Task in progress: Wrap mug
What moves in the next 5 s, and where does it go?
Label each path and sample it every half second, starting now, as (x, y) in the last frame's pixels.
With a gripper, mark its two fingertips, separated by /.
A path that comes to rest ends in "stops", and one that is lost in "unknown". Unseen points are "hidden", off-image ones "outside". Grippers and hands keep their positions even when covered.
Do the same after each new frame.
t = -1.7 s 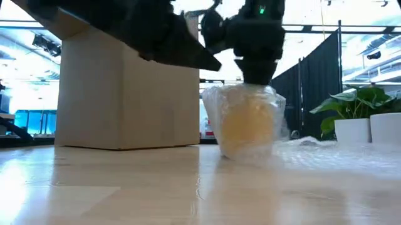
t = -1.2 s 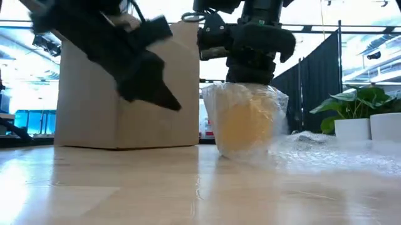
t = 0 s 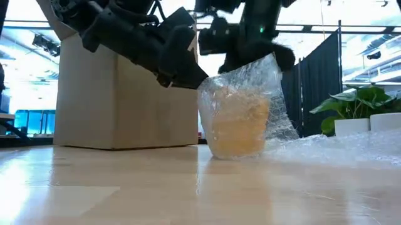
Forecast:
yellow mug: (241, 122) (241, 122) (242, 121) (244, 122) (248, 122) (255, 122) (260, 122) (261, 122) (265, 122) (273, 122) (273, 122)
bubble wrap sheet: (285, 127) (285, 126) (286, 127) (289, 130) (293, 133) (297, 134) (301, 134) (302, 134) (303, 132) (305, 126) (307, 130)
left gripper: (214, 88)/(215, 84) (216, 86)/(218, 83) (219, 86)/(220, 82) (218, 86)/(220, 82) (218, 85)/(220, 81) (223, 85)/(225, 82) (227, 86)/(228, 82) (228, 89)/(230, 85) (230, 89)/(231, 85) (227, 87)/(229, 83) (226, 77)/(228, 73)
right gripper: (241, 99)/(246, 99) (241, 74)/(245, 73) (240, 70)/(244, 70) (243, 96)/(248, 96) (253, 110)/(257, 110) (258, 113)/(262, 113) (262, 116)/(266, 116) (262, 118)/(266, 118) (265, 110)/(269, 110) (271, 85)/(276, 85) (271, 113)/(276, 113)

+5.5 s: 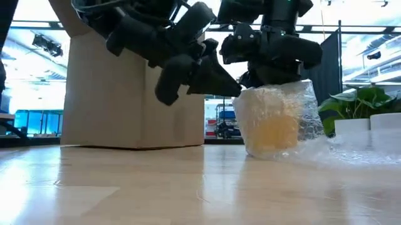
yellow mug: (272, 122) (259, 119) (246, 117) (249, 117) (239, 116) (232, 114) (231, 114) (228, 114) (226, 116) (225, 118) (224, 119)
bubble wrap sheet: (307, 130) (300, 124) (285, 122) (287, 122) (277, 116) (273, 116) (276, 111) (276, 110) (267, 110) (257, 110) (248, 111)
left gripper: (238, 95)/(241, 89) (220, 70)/(235, 77) (219, 83)/(230, 77) (229, 89)/(233, 79) (229, 84)/(231, 76) (209, 86)/(214, 76) (203, 77)/(209, 68) (193, 70)/(199, 61) (191, 74)/(198, 65) (193, 80)/(199, 71) (194, 82)/(199, 74)
right gripper: (268, 114)/(273, 114) (261, 102)/(267, 103) (257, 94)/(263, 96) (258, 94)/(264, 96) (247, 65)/(259, 64) (363, 132)/(387, 134) (366, 137)/(388, 141) (334, 104)/(343, 104) (290, 87)/(296, 88) (243, 75)/(248, 77) (208, 65)/(213, 67)

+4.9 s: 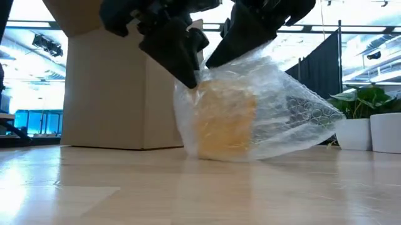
yellow mug: (224, 119) (223, 119) (225, 119) (233, 119) (236, 119) (236, 119) (242, 118) (246, 119) stops
bubble wrap sheet: (248, 111) (246, 110) (245, 114) (252, 116) (256, 116) (255, 116) (263, 115) (269, 111) (269, 111) (268, 110) (258, 111)
open cardboard box: (132, 79) (132, 79) (131, 79) (129, 79) (119, 77) stops
left gripper: (194, 86)/(199, 76) (193, 68)/(197, 63) (193, 35)/(195, 31) (194, 59)/(197, 56) (168, 64)/(170, 61) (187, 81)/(189, 77) (208, 72)/(209, 68) (207, 75)/(209, 71) (205, 77)/(206, 73) (209, 72)/(210, 68) (216, 59)/(218, 55)
right gripper: (206, 65)/(211, 67) (215, 63)/(220, 64) (221, 92)/(226, 94) (225, 98)/(230, 100) (227, 96)/(232, 97) (229, 94)/(234, 96) (238, 84)/(244, 86) (253, 57)/(262, 59) (301, 59)/(311, 61) (272, 63)/(281, 66) (253, 84)/(259, 86)

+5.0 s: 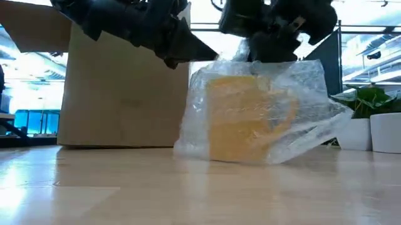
yellow mug: (246, 119) (255, 116) (258, 116) (257, 117) (253, 117) (256, 117) (257, 116) (256, 115) (255, 113) (265, 112) (293, 106)
bubble wrap sheet: (258, 111) (256, 110) (256, 109) (264, 103) (260, 100) (264, 102) (268, 102) (272, 102) (275, 101) (278, 101) (294, 104)
open cardboard box: (122, 77) (122, 77) (122, 77) (123, 77) (123, 77) (126, 77) (129, 77) (130, 77) (132, 77) (130, 78) (134, 77)
left gripper: (216, 59)/(218, 55) (217, 38)/(190, 57) (206, 42)/(172, 63) (211, 36)/(177, 61) (219, 24)/(182, 56) (227, 29)/(188, 60) (231, 38)/(191, 64) (231, 46)/(194, 66) (231, 53)/(197, 68) (211, 21)/(186, 54) (239, 40)/(207, 77)
right gripper: (253, 84)/(259, 86) (255, 91)/(262, 93) (256, 91)/(263, 93) (253, 69)/(265, 70) (241, 66)/(251, 68) (247, 58)/(258, 60) (254, 58)/(266, 61) (258, 65)/(270, 68) (262, 72)/(275, 75) (278, 79)/(288, 81) (297, 72)/(306, 74)

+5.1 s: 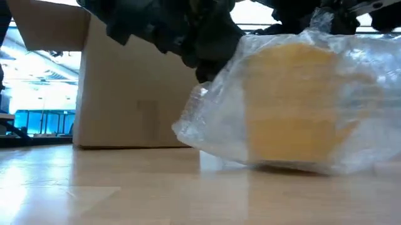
yellow mug: (300, 104) (301, 101) (320, 105) (340, 109) (324, 113) (321, 116) (325, 117) (325, 118) (327, 118) (330, 118) (331, 117)
bubble wrap sheet: (298, 105) (307, 91) (313, 99) (320, 108) (324, 111) (330, 113) (333, 113) (332, 114) (334, 114) stops
left gripper: (247, 47)/(213, 84) (235, 70)/(209, 101) (211, 65)/(199, 79) (186, 61)/(189, 58) (243, 112)/(246, 108) (261, 126)/(263, 123) (258, 124)/(260, 120) (258, 98)/(260, 94) (268, 58)/(264, 58) (292, 35)/(271, 43) (307, 73)/(276, 80)
right gripper: (301, 70)/(310, 72) (266, 24)/(277, 21) (293, 51)/(303, 51) (320, 78)/(328, 80) (308, 92)/(316, 93) (308, 86)/(316, 88) (304, 72)/(315, 73) (306, 87)/(316, 88) (312, 98)/(321, 100) (313, 83)/(323, 84) (311, 70)/(326, 71)

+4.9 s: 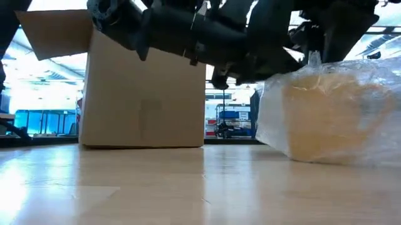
yellow mug: (331, 117) (330, 117) (335, 116) (348, 118) (351, 118) (359, 119) (361, 119) (360, 118) (333, 119) (333, 119) (343, 118)
bubble wrap sheet: (336, 113) (335, 113) (336, 114) (346, 114) (348, 115) (352, 115) (354, 115) (354, 115) (341, 118) (339, 118) (343, 117)
left gripper: (308, 72)/(276, 79) (303, 77)/(276, 83) (288, 52)/(285, 49) (269, 66)/(260, 69) (269, 66)/(259, 70) (268, 67)/(258, 71) (270, 64)/(260, 69) (270, 64)/(260, 69) (258, 73)/(251, 76) (232, 91)/(232, 90) (219, 100)/(222, 96)
right gripper: (311, 69)/(326, 71) (311, 72)/(325, 74) (321, 101)/(330, 103) (328, 72)/(336, 71) (329, 96)/(336, 97) (327, 66)/(333, 66) (342, 87)/(349, 88) (346, 97)/(353, 98) (323, 108)/(330, 110) (312, 102)/(319, 103) (311, 88)/(318, 89)

